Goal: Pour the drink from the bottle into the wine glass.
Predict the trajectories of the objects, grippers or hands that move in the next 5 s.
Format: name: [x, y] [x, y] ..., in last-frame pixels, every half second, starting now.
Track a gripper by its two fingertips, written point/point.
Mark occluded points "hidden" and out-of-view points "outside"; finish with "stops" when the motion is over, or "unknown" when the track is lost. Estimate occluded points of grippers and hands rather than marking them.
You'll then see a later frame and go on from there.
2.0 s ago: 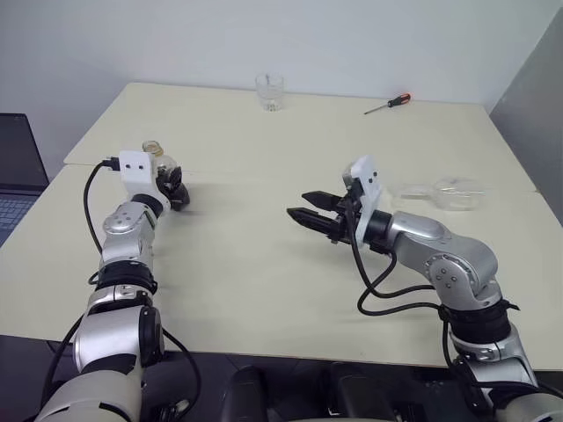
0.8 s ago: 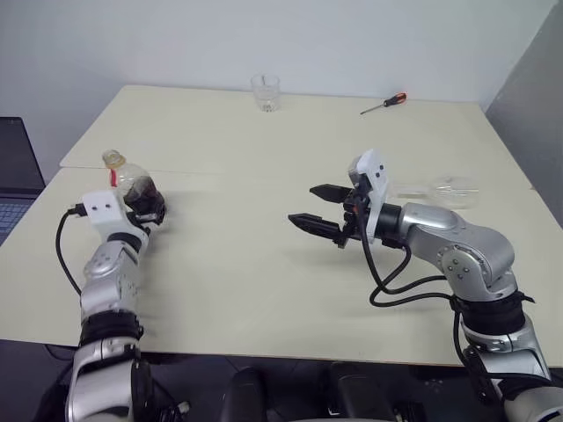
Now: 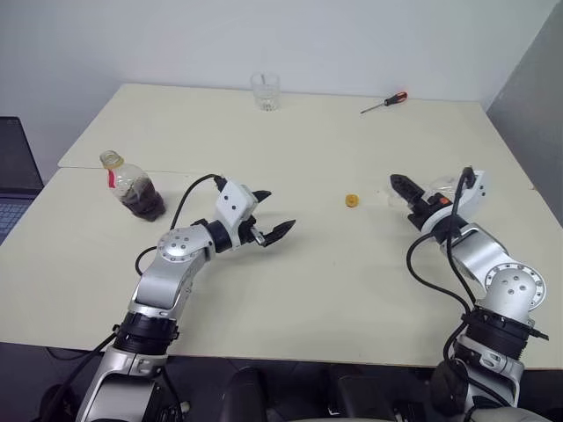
clear wine glass: [442, 193] [440, 193] [437, 193] [381, 162] [311, 123] [287, 154] [272, 179] [285, 186] [289, 183] stops
left gripper: [272, 193]/[296, 221] [285, 201]/[304, 231] [291, 206]/[308, 238] [270, 217]/[288, 248] [246, 233]/[265, 262] [236, 220]/[259, 246] [230, 210]/[256, 235] [235, 206]/[260, 231] [222, 210]/[249, 234] [174, 219]/[209, 232] [134, 219]/[175, 224]
right gripper: [391, 182]/[392, 175] [406, 178]/[408, 170] [407, 177]/[409, 170] [361, 167]/[367, 163] [304, 152]/[316, 150] [285, 177]/[296, 175] [271, 199]/[282, 196] [277, 209]/[290, 205] [284, 215]/[299, 200] [308, 180]/[326, 147] [295, 158]/[314, 113]

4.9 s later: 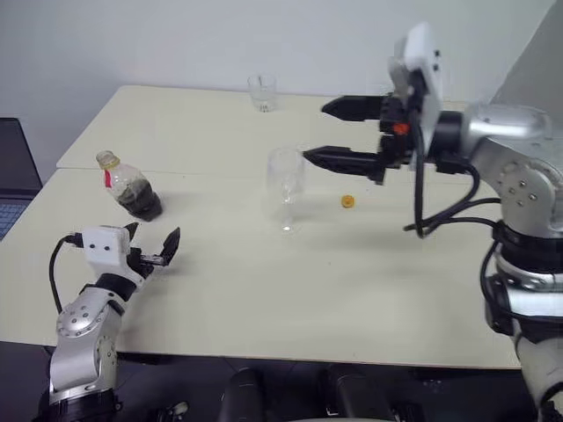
plastic bottle of dark drink: [135, 187] [135, 187] [135, 187] [139, 184] [143, 181] [164, 161] [210, 114] [238, 121] [251, 123] [255, 119] [257, 113]
left gripper: [139, 222]/[179, 227] [114, 206]/[157, 212] [108, 194]/[150, 198] [117, 185]/[157, 188] [125, 177]/[164, 177] [150, 156]/[182, 157] [199, 111]/[230, 115] [233, 108]/[244, 129] [254, 108]/[249, 134] [266, 107]/[250, 130] [272, 102]/[252, 125]
right gripper: [302, 154]/[321, 109] [270, 176]/[285, 130] [274, 179]/[288, 133] [277, 177]/[292, 132] [280, 175]/[297, 131] [297, 179]/[318, 137] [334, 190]/[362, 153] [327, 209]/[357, 173] [324, 217]/[355, 183] stops

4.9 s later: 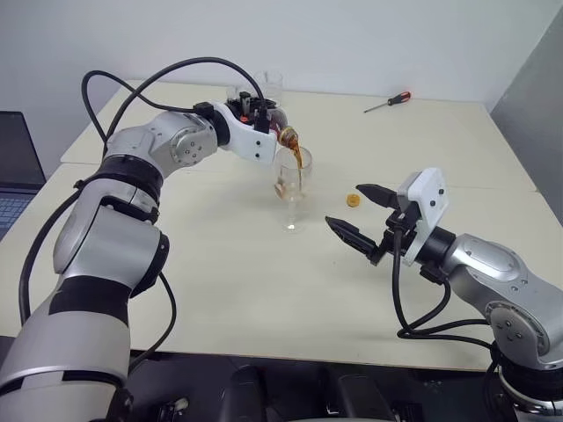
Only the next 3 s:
plastic bottle of dark drink: [257, 113] [257, 112] [254, 107] [247, 106] [227, 120] [197, 161] [189, 177]
left gripper: [272, 102]/[252, 126] [272, 101]/[252, 124] [270, 96]/[249, 120] [259, 97]/[245, 117] [218, 116]/[243, 121] [184, 156]/[214, 156] [175, 179]/[214, 181]
right gripper: [325, 217]/[355, 186] [325, 217]/[355, 186] [325, 215]/[355, 186] [321, 212]/[350, 181] [309, 186]/[339, 148] [275, 192]/[302, 156] [263, 212]/[287, 173]

